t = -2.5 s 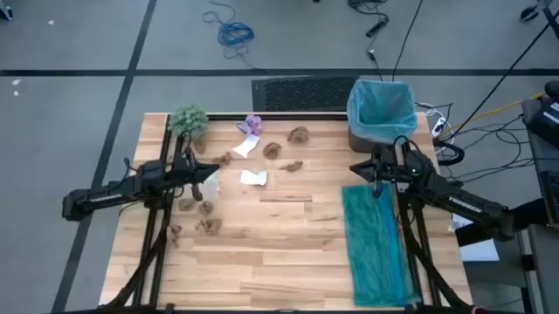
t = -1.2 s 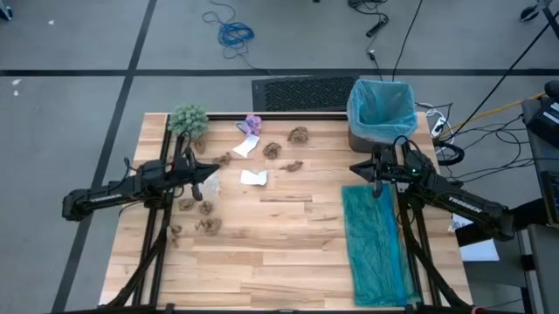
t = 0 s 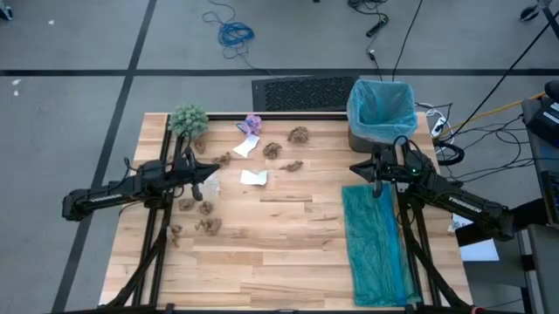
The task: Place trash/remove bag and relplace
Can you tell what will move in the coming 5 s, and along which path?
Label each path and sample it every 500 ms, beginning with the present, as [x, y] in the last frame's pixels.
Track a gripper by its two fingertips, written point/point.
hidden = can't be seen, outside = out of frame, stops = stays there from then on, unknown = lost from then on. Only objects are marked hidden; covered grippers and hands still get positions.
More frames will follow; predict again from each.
large crumpled brown paper: [299, 135] [299, 135] [299, 135] [299, 135] [299, 135] [299, 135] hidden hidden hidden [381, 107] [375, 113]
robot's left gripper: [221, 168]/[221, 168] [221, 168]/[221, 168] [221, 169]/[221, 169] [221, 168]/[221, 168] [221, 169]/[221, 169] [221, 169]/[221, 169] [221, 168]/[221, 168] [219, 164]/[219, 164] [208, 151]/[208, 151] [195, 140]/[195, 140] [195, 140]/[195, 140]
robot's right gripper: [349, 167]/[349, 167] [355, 153]/[355, 153] [357, 152]/[357, 152] [355, 165]/[355, 165] [299, 153]/[299, 153] [292, 142]/[294, 139] [293, 138]/[295, 129] [295, 143]/[296, 136] [304, 129]/[304, 129] [359, 99]/[359, 99] [365, 99]/[372, 95]

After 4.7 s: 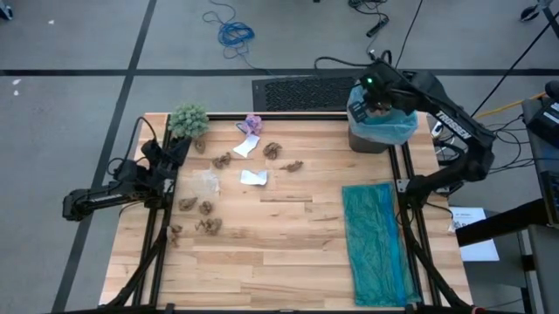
large crumpled brown paper: [381, 107] [370, 117] [370, 119] [370, 119] [370, 119] [370, 119] [370, 119] [370, 119] [370, 119] hidden [370, 119]
oblong crumpled brown paper: [293, 166] [293, 166] [293, 166] [293, 166] hidden hidden hidden hidden [373, 117] hidden [373, 117]
robot's right gripper: [368, 98]/[368, 98] [338, 114]/[346, 105] [303, 154]/[304, 143] [296, 169]/[295, 158] [296, 167]/[297, 166] [319, 124]/[319, 124] [375, 101]/[375, 101] [367, 98]/[377, 94] [293, 132]/[296, 121] [273, 152]/[275, 142] [271, 151]/[275, 141]

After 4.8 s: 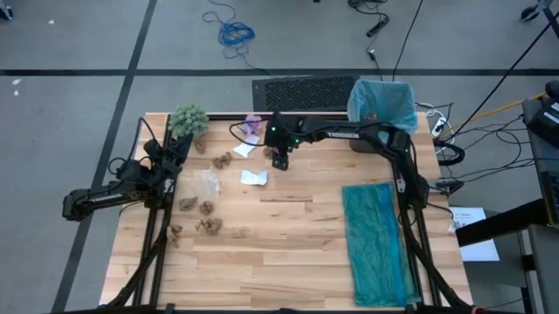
round crumpled brown paper: [272, 151] [272, 151] [271, 154] [271, 155] [270, 156] [273, 144] [313, 112] [367, 99] [374, 113] [377, 118] [376, 118]
robot's left gripper: [195, 135]/[195, 135] [195, 135]/[195, 135] [196, 136]/[196, 136] [192, 134]/[192, 134] [192, 134]/[192, 134] [190, 133]/[190, 133] [182, 120]/[182, 120] [203, 106]/[203, 106] stops
robot's right gripper: [272, 156]/[275, 145] [268, 148]/[271, 140] [275, 151]/[275, 150] [275, 150]/[276, 147] [271, 158]/[276, 148] [273, 151]/[273, 151] [330, 103]/[330, 103] [379, 100]/[379, 100] [368, 107]/[381, 101] [353, 119]/[361, 116] [354, 123]/[361, 119]

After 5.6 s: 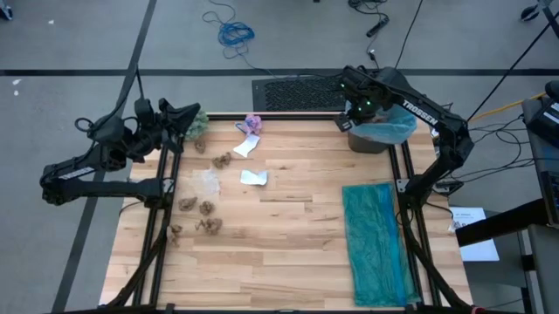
round crumpled brown paper: [376, 119] hidden hidden hidden [329, 145] stops
trash bin with blue liner: [379, 114] [357, 121] [330, 135] stops
crumpled purple wrapper: [251, 125] [251, 125] [251, 125] [251, 125] [251, 125] [251, 125] [251, 125] [252, 124] [255, 102] [274, 90] [305, 94]
robot's left gripper: [207, 107]/[207, 107] [207, 107]/[207, 107] [207, 108]/[207, 108] [221, 107]/[221, 107] [234, 117]/[234, 117] [238, 121]/[242, 125] [244, 122]/[253, 129] [250, 126]/[258, 133] [257, 109]/[257, 110] [253, 76]/[253, 76] [301, 85]/[301, 85]
robot's right gripper: [355, 121]/[355, 121] [330, 142]/[330, 142] [323, 157]/[323, 157] [312, 158]/[320, 150] [318, 102]/[325, 91] [323, 93]/[330, 82] [323, 93]/[331, 83] [323, 92]/[330, 83] [323, 91]/[330, 81] [320, 84]/[327, 72] [322, 75]/[330, 63]

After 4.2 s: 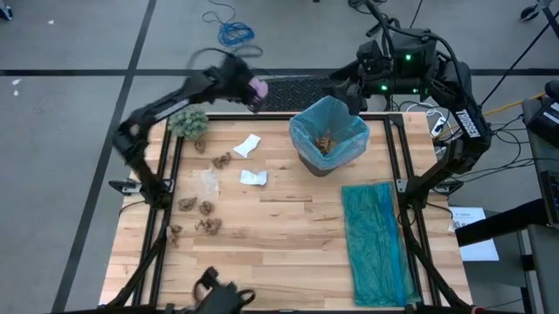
crumpled purple wrapper: [256, 88] [286, 92] [317, 95] [320, 115] [322, 134] [324, 146] stops
robot's left gripper: [253, 93]/[253, 93] [265, 70]/[265, 70] [314, 102]/[314, 103] [322, 118]/[325, 126] [318, 116]/[322, 127] [237, 90]/[244, 101] [224, 123]/[228, 128] [219, 155]/[219, 155] [215, 159]/[220, 164] [216, 163]/[221, 167] [225, 155]/[225, 156]
robot's right gripper: [321, 87]/[328, 76] [321, 81]/[327, 69] [323, 73]/[330, 61] stops

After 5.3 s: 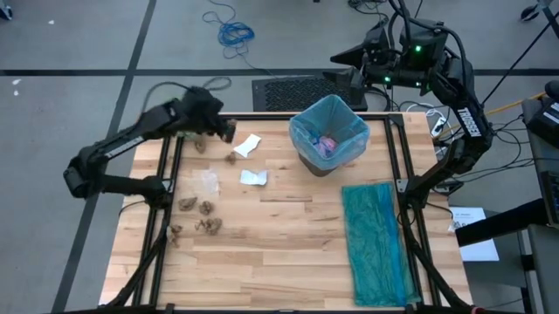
small brown paper wad: [231, 124] [272, 86] [320, 106] [314, 133] stops
robot's left gripper: [233, 126]/[233, 126] [273, 90]/[273, 90] [319, 108]/[319, 109] [320, 103]/[323, 110] [272, 104]/[276, 110] [222, 139]/[222, 140] [222, 158]/[224, 160] [227, 156]/[233, 163] [234, 161]/[234, 161] [258, 123]/[258, 123] [307, 112]/[307, 112]

